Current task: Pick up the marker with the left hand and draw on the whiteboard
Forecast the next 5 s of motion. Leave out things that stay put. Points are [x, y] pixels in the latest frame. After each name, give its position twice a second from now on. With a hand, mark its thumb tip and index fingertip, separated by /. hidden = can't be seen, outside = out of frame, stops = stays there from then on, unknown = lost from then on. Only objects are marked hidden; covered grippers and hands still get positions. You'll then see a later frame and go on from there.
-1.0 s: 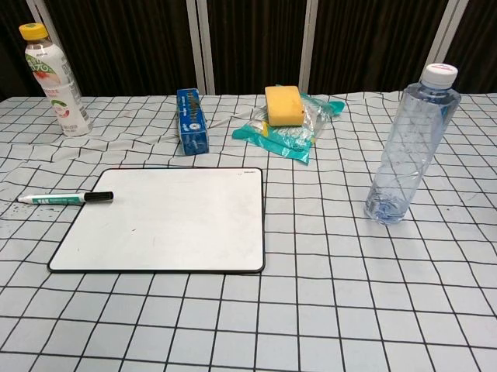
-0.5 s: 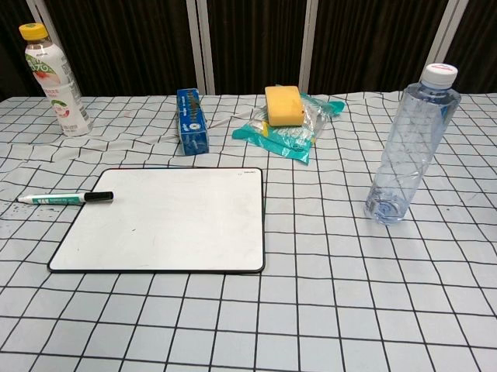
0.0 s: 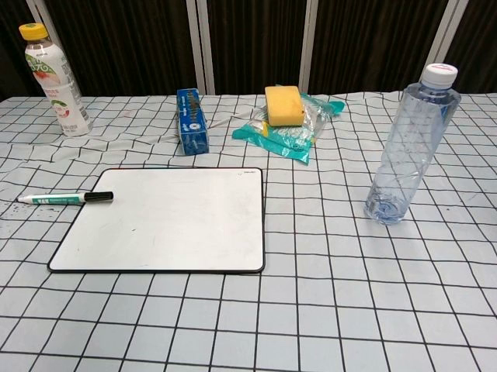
green and white marker with black cap: [67, 198] [67, 198] [67, 198] [67, 198] [69, 195] [76, 181] [133, 115] [185, 136] [213, 161] [206, 165] [165, 137]
left robot hand: outside [0, 194]/[7, 164] [40, 196]/[46, 174] [61, 204]/[62, 188] [67, 202]/[68, 191] [74, 187]/[75, 175] [131, 128]/[129, 112] [184, 150]/[182, 134] [211, 175]/[210, 160] [203, 177]/[202, 162] [163, 150]/[162, 135]

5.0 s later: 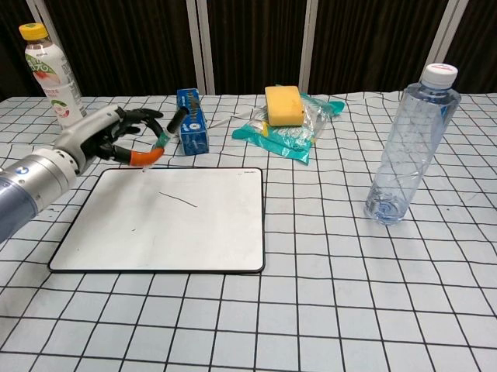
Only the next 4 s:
green and white marker with black cap: [165, 137] [188, 122] [225, 172] [224, 174] [208, 181] [173, 176] [136, 143] [84, 166] [75, 199]
left robot hand: [163, 150]/[162, 135] [186, 137]/[183, 120] [222, 186]/[220, 170] [222, 187]/[219, 171] [205, 193]/[203, 178] [170, 190]/[168, 173] [133, 158]/[132, 140] [81, 175]/[84, 160] [71, 203]/[72, 185]

